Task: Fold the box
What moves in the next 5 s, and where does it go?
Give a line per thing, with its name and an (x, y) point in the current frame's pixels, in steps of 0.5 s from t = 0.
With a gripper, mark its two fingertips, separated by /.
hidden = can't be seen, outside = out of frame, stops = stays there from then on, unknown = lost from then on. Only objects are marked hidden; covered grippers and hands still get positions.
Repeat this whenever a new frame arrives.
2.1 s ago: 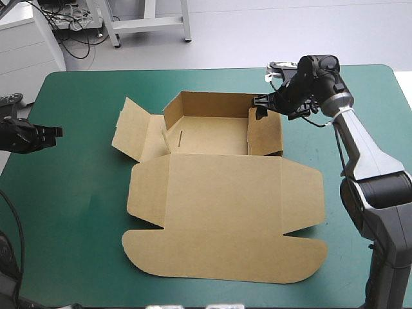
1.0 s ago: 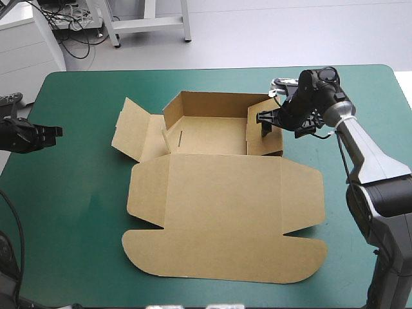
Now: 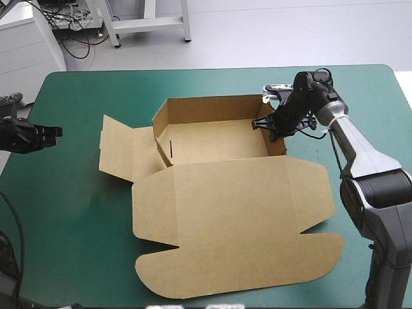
brown cardboard box: (225, 191) (229, 178) (231, 177) (227, 175) (220, 165) (232, 159) (240, 161) (241, 161) (240, 160) (237, 154) (235, 150)
left gripper: (55, 138)/(55, 144) (57, 136)/(57, 142) (67, 132)/(67, 139) (86, 132)/(85, 139) (118, 125)/(117, 132) (150, 112)/(146, 122) (166, 109)/(161, 119) (167, 105)/(162, 117) (175, 112)/(167, 121) (178, 115)/(164, 120) (172, 111)/(157, 115)
right gripper: (272, 140)/(280, 137) (283, 120)/(291, 120) (288, 117)/(296, 118) (285, 116)/(293, 117) (279, 110)/(288, 111) (278, 105)/(287, 106) (280, 107)/(288, 108) (281, 107)/(289, 107) (277, 106)/(286, 106) (273, 101)/(282, 101) (272, 98)/(281, 98)

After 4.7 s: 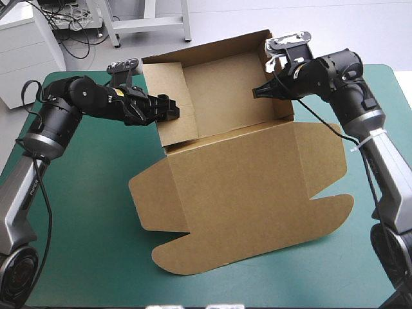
brown cardboard box: (236, 152) (235, 150) (234, 151) (233, 164) (235, 177) (239, 186) (238, 184) stops
left gripper: (178, 114)/(162, 118) (168, 110)/(155, 113) (162, 109)/(150, 112) (166, 117)/(156, 119) (178, 123)/(168, 124) (186, 132)/(175, 132) (188, 132)/(170, 132) (181, 108)/(161, 107) (162, 96)/(139, 94) (130, 147)/(109, 138) (113, 216)/(97, 200)
right gripper: (272, 98)/(281, 98) (272, 98)/(282, 98) (274, 100)/(283, 100) (276, 110)/(285, 109) (277, 121)/(286, 120) (274, 136)/(285, 134) (262, 136)/(286, 134) (270, 110)/(300, 107) (279, 96)/(309, 93) (271, 113)/(302, 110) (263, 128)/(291, 124)

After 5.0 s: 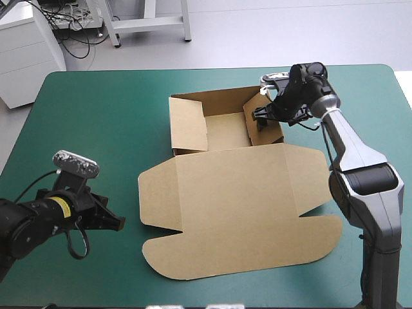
brown cardboard box: (238, 183) (259, 171) (281, 159) (325, 144) (355, 157) (372, 170) (373, 175) stops
left gripper: (113, 215)/(97, 200) (111, 226)/(98, 208) (110, 237)/(100, 216) (108, 245)/(101, 222) (108, 245)/(101, 221) (108, 244)/(101, 221) (109, 243)/(102, 220) (109, 249)/(101, 224) (106, 265)/(98, 231) (97, 287)/(87, 239) (88, 297)/(79, 243)
right gripper: (260, 129)/(289, 126) (289, 118)/(310, 115) (318, 106)/(332, 104) (380, 95)/(389, 95) outside outside outside outside (315, 205)/(328, 172) (323, 249)/(339, 202) (328, 270)/(347, 220)

